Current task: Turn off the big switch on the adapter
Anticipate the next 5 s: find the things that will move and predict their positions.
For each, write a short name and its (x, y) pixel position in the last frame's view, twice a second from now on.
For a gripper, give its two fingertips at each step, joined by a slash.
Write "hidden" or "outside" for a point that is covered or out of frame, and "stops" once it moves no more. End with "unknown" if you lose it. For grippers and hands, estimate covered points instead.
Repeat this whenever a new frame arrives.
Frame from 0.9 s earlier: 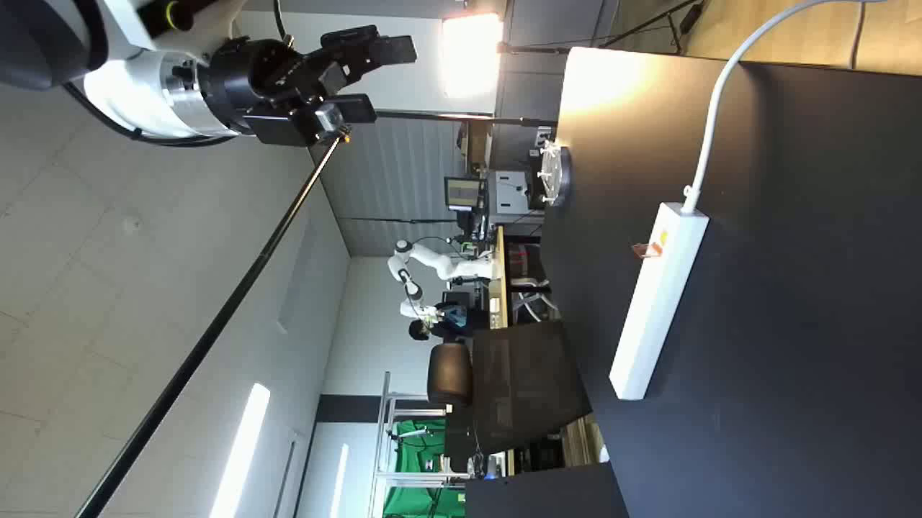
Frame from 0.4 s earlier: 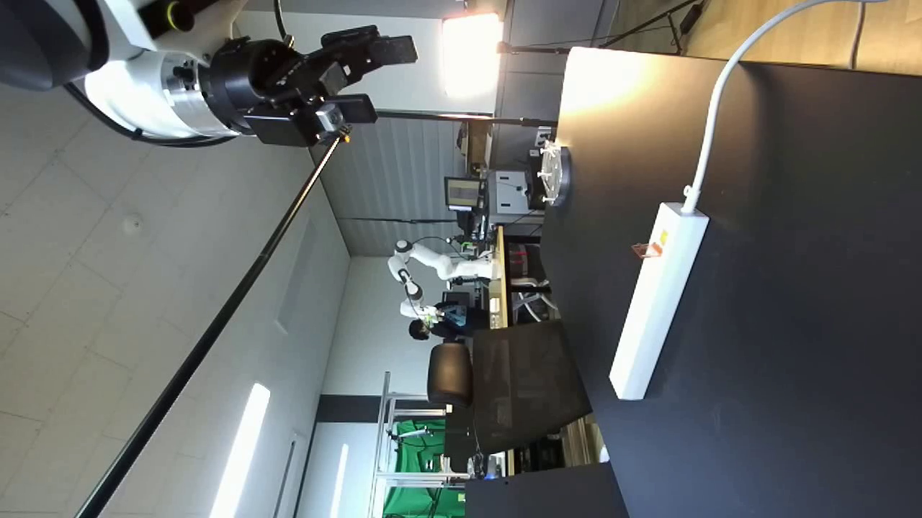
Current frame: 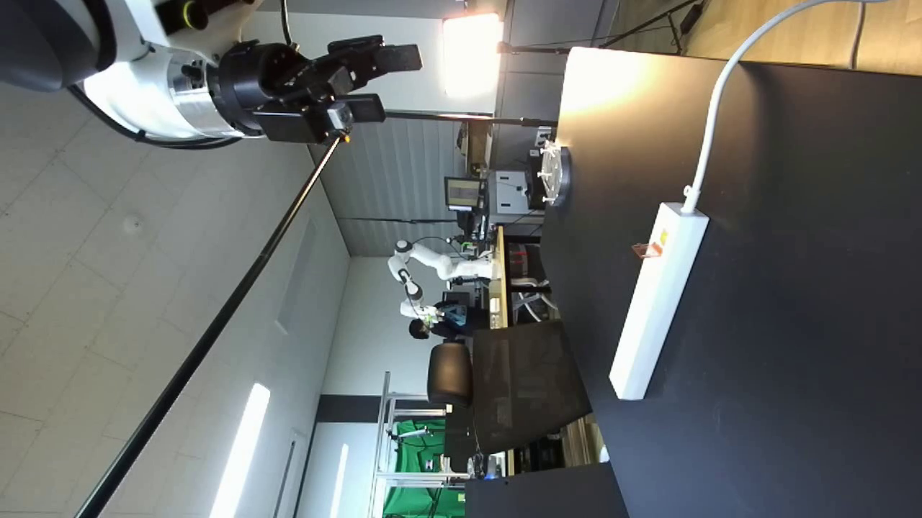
black robot gripper: (382, 108)/(419, 58) (424, 168)/(441, 137) (457, 204)/(461, 188) (482, 221)/(478, 214) (486, 222)/(481, 216) (507, 222)/(503, 217) (549, 216)/(545, 211) (590, 218)/(585, 214) (609, 222)/(605, 218) (611, 222)/(606, 217) (618, 218)/(614, 213)

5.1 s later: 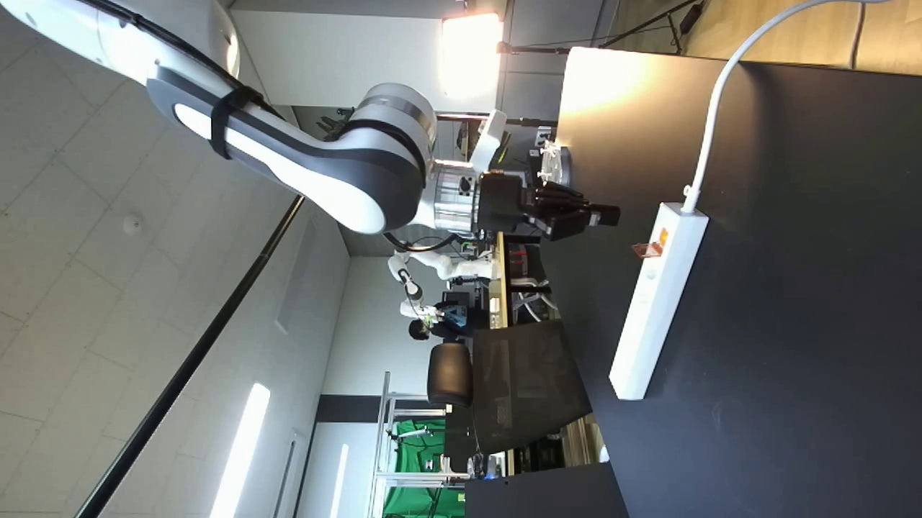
black robot gripper: (619, 217)/(615, 213) (635, 221)/(630, 216) (647, 226)/(644, 222) (656, 226)/(653, 223) (659, 232)/(656, 229) (666, 233)/(663, 230) (665, 235)/(663, 232) (664, 236)/(661, 233) (654, 238)/(651, 234) (636, 240)/(633, 237) (593, 223)/(591, 219)

